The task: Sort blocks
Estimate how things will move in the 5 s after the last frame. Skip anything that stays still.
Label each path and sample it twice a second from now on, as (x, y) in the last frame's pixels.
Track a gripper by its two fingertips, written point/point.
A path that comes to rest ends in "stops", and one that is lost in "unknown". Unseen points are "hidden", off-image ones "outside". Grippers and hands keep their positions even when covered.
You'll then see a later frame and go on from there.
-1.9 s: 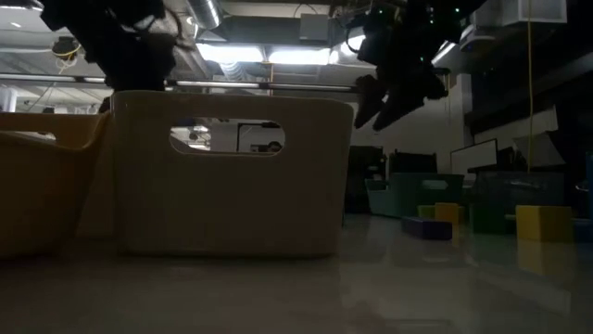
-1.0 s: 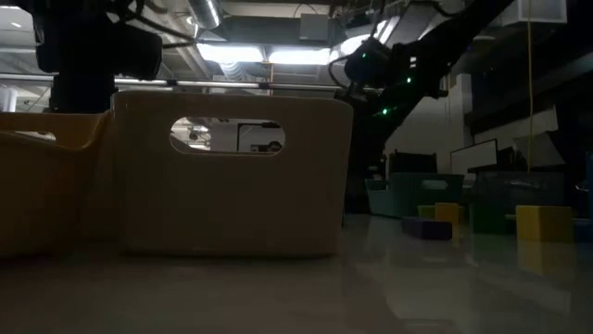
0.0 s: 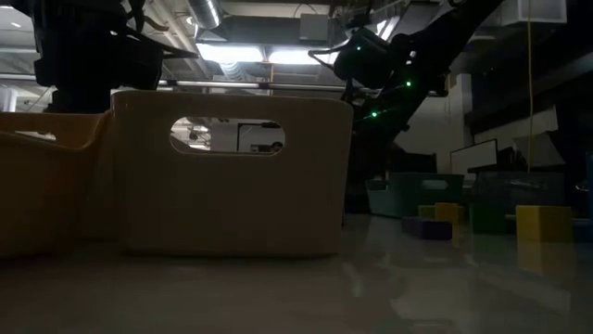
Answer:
red block: hidden hidden (343, 219) (347, 213) (361, 173) (435, 96) (521, 51) hidden hidden hidden hidden
robot's left gripper: (102, 158)/(104, 144) (102, 158)/(104, 144) (103, 158)/(102, 144) (103, 158)/(102, 144) (118, 158)/(119, 147) (128, 155)/(130, 143) (184, 128)/(188, 112) (214, 107)/(217, 90) (219, 101)/(222, 83) stops
robot's right gripper: (326, 178)/(351, 181) (328, 204)/(357, 207) (332, 214)/(361, 216) (349, 218)/(358, 217) (341, 168)/(348, 172) (427, 74)/(425, 91) outside outside outside outside outside

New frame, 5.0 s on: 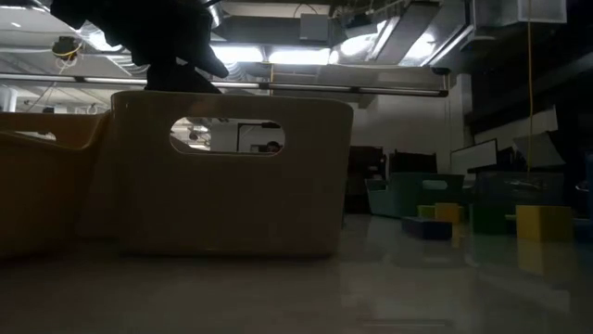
robot's left gripper: (222, 98)/(225, 79) (222, 98)/(225, 79) (221, 98)/(225, 79) (221, 98)/(224, 79) (221, 98)/(224, 79) (221, 98)/(224, 79) (221, 98)/(224, 79) (222, 97)/(225, 78) (226, 44)/(224, 24) (193, 45)/(192, 30) (132, 101)/(134, 90)
robot's right gripper: outside outside outside outside outside outside outside (527, 37)/(518, 38) outside (190, 44)/(192, 46) (148, 71)/(159, 75)

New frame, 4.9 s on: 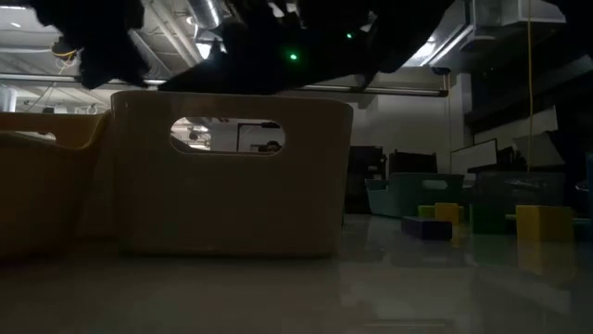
robot's left gripper: (147, 89)/(148, 77) (55, 136)/(59, 127) (41, 169)/(45, 169) (45, 190)/(48, 195) (51, 195)/(57, 200) (71, 175)/(83, 176) (54, 191)/(73, 192) (53, 208)/(73, 209) (104, 204)/(121, 203) (103, 197)/(117, 197) (99, 198)/(109, 199)
robot's right gripper: (157, 77)/(166, 80) (205, 75)/(212, 76) (328, 36)/(327, 40) (376, 52)/(375, 55) (393, 76)/(389, 78) (393, 76)/(388, 77) (393, 76)/(387, 77) (398, 78)/(391, 78) (425, 42)/(419, 48) (453, 80)/(446, 91) (435, 96)/(431, 107)

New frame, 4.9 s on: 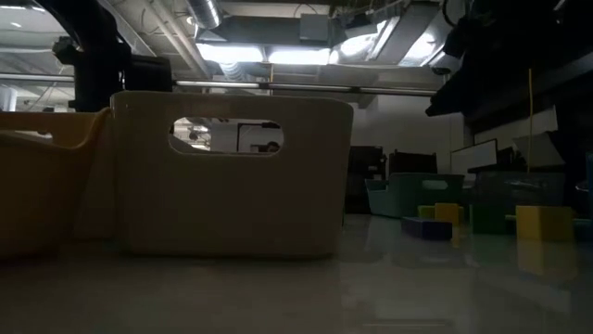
beige bin: (120, 176) (120, 176) (115, 156) (116, 170) (117, 175) stops
robot's left gripper: (98, 198)/(109, 199) (101, 198)/(115, 200) (100, 212)/(112, 214) (104, 209)/(113, 209) (153, 169)/(161, 167) (233, 105)/(237, 93) (262, 97)/(262, 78) (265, 140)/(262, 116) (269, 136)/(259, 117) stops
robot's right gripper: (435, 95)/(430, 106) (435, 97)/(431, 107) (435, 97)/(431, 107) (439, 100)/(434, 111) (439, 101)/(434, 111) (447, 118)/(443, 126) (453, 149)/(447, 149) (459, 182)/(449, 179) (450, 170)/(434, 162) (460, 197)/(439, 188) (453, 211)/(431, 202)

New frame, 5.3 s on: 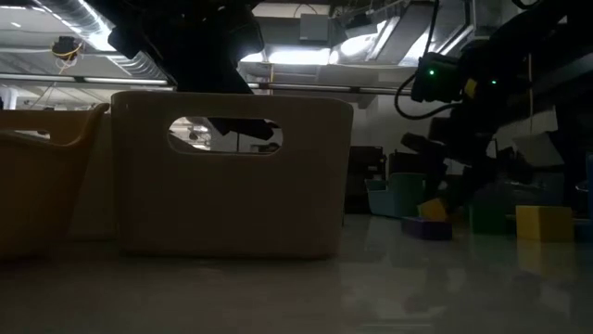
yellow block: (434, 212) (435, 214) (435, 214) (435, 213) (444, 189) (473, 103) hidden hidden hidden hidden hidden
robot's left gripper: (269, 137)/(260, 117) (269, 137)/(260, 117) (269, 136)/(260, 117) (269, 136)/(260, 117) (269, 136)/(261, 117) (298, 112)/(297, 95) (305, 105)/(305, 91) stops
robot's right gripper: (453, 211)/(432, 202) (453, 204)/(432, 196) (452, 218)/(431, 209) (454, 218)/(439, 214) (438, 179)/(426, 179) (497, 80)/(478, 94) outside outside outside outside outside

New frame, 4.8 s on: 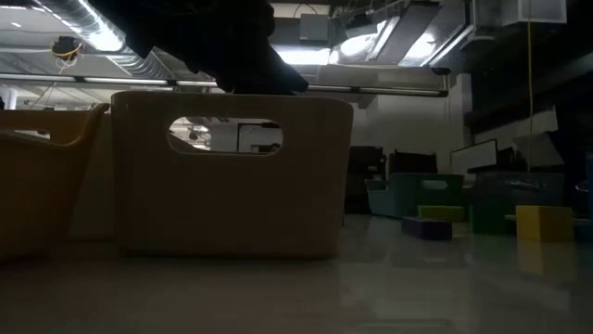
yellow block: (544, 224) (544, 224) (544, 224) (544, 224) (544, 224) (540, 224) (536, 224) stops
blue block: (591, 193) (591, 193) (591, 193) (591, 193) (591, 193) (582, 193) (573, 193) (452, 133) (257, 32) hidden hidden
robot's left gripper: (304, 107)/(305, 91) (304, 106)/(305, 92) (304, 107)/(304, 92) (304, 107)/(304, 92) (303, 108)/(304, 93) (303, 108)/(304, 93) (303, 108)/(304, 93) (271, 67)/(271, 47) (219, 83)/(227, 74) (197, 108)/(207, 103) (166, 151)/(180, 152)
robot's right gripper: outside outside outside outside outside outside (589, 163)/(589, 165) (444, 85)/(444, 87) outside/(267, 6) (176, 31)/(180, 41) (217, 26)/(219, 34)

